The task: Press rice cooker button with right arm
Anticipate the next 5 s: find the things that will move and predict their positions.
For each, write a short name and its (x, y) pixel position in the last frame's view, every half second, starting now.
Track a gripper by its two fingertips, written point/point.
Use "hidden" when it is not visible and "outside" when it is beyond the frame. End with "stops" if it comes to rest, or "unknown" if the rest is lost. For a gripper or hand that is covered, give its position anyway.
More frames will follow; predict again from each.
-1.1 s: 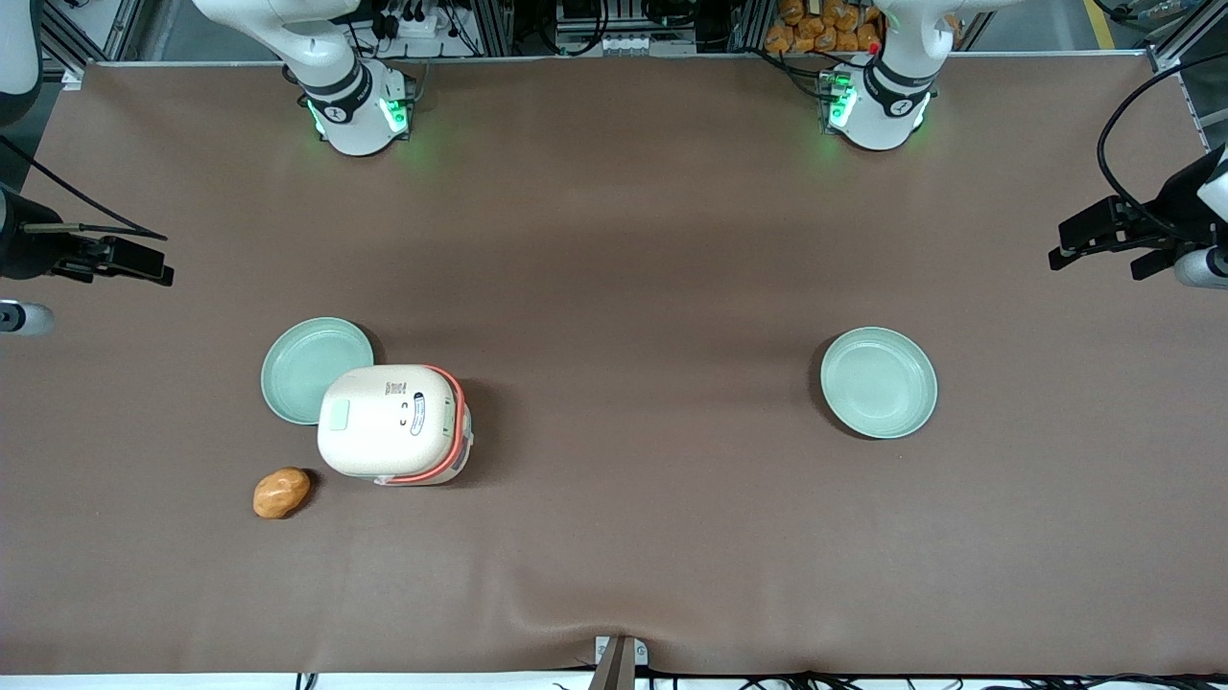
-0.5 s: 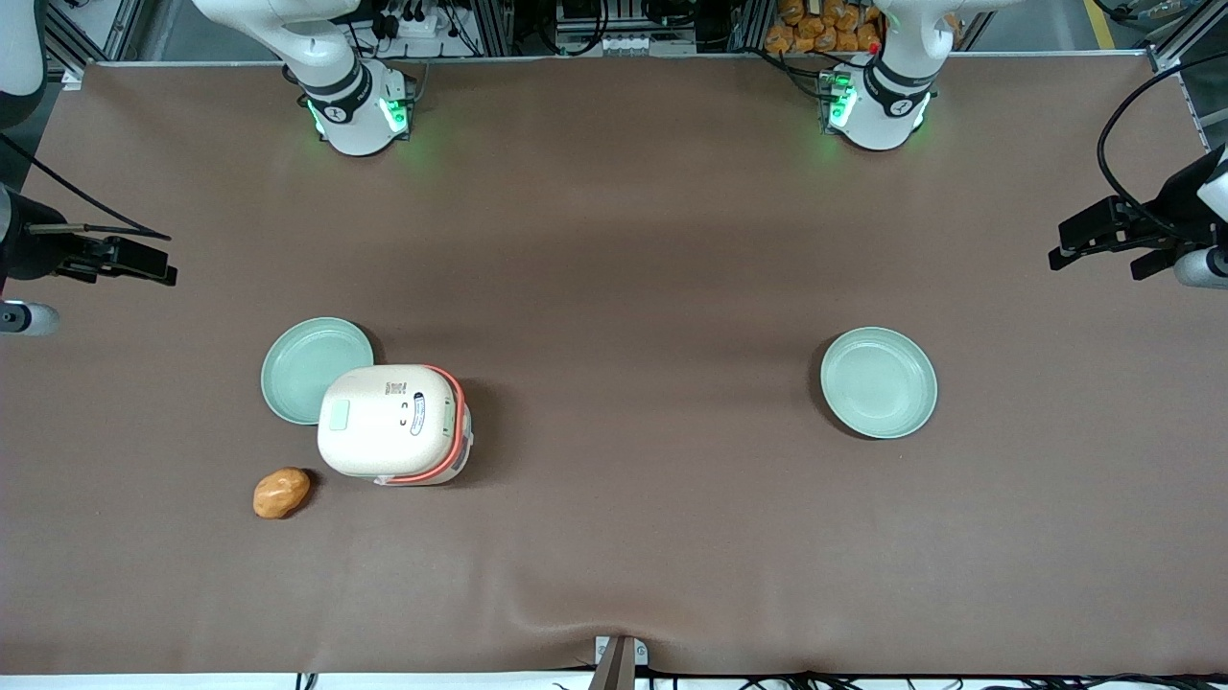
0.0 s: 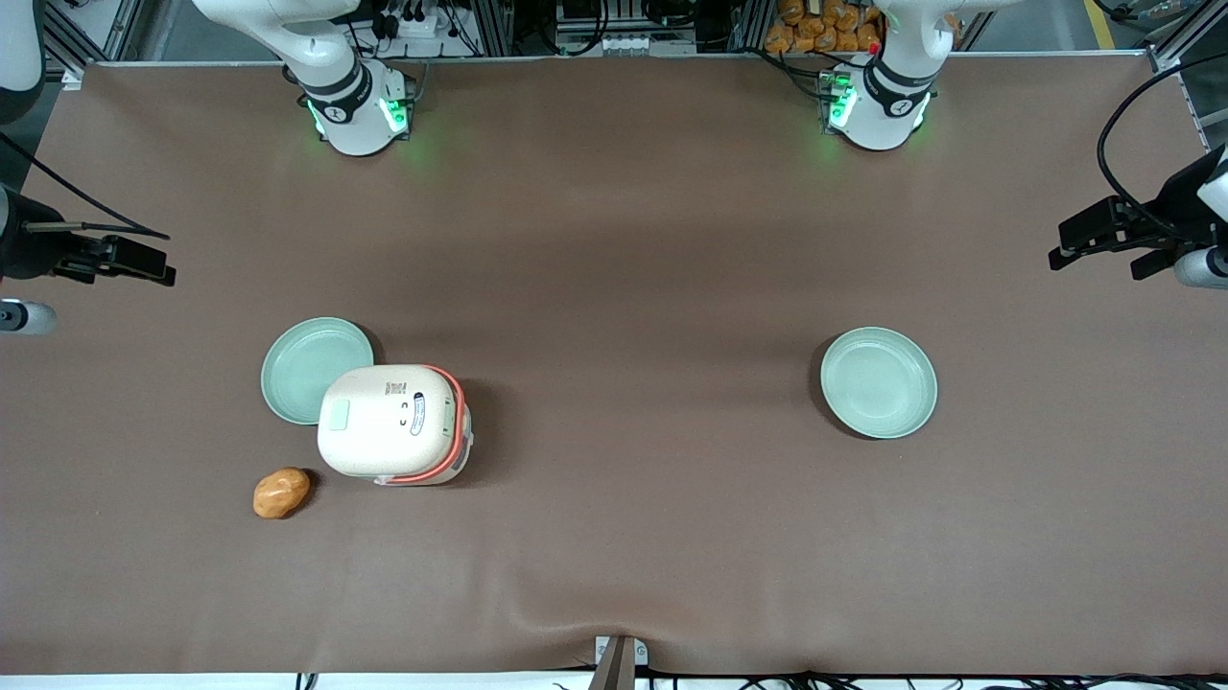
gripper: (99, 277)/(172, 278) (96, 277)/(169, 278) (93, 277)/(167, 279) (145, 287)/(219, 282) (224, 341)/(266, 338) (278, 374)/(284, 374) (310, 404)/(311, 404) (324, 412)/(325, 412) (339, 411)/(340, 411) stops

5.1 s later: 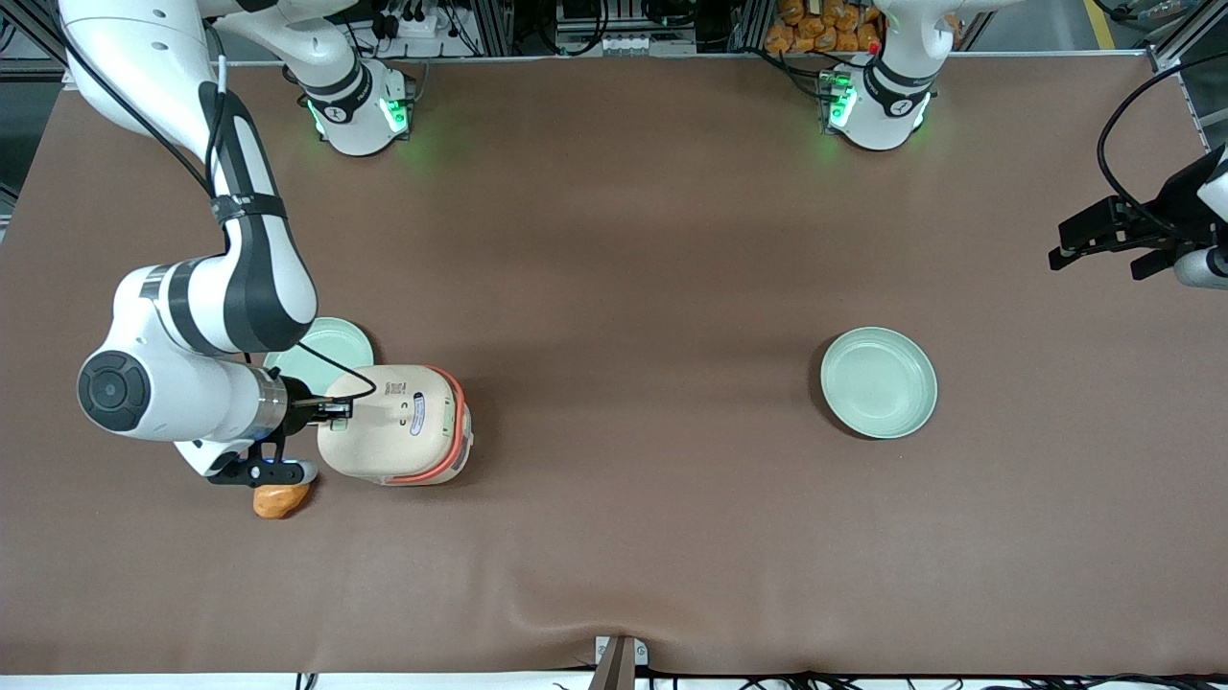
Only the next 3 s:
gripper: (344, 412)/(344, 412) (341, 412)/(341, 412) (313, 396)/(324, 396) (226, 371)/(287, 367) (131, 279)/(205, 276) (49, 242)/(132, 237) (83, 228)/(161, 224)

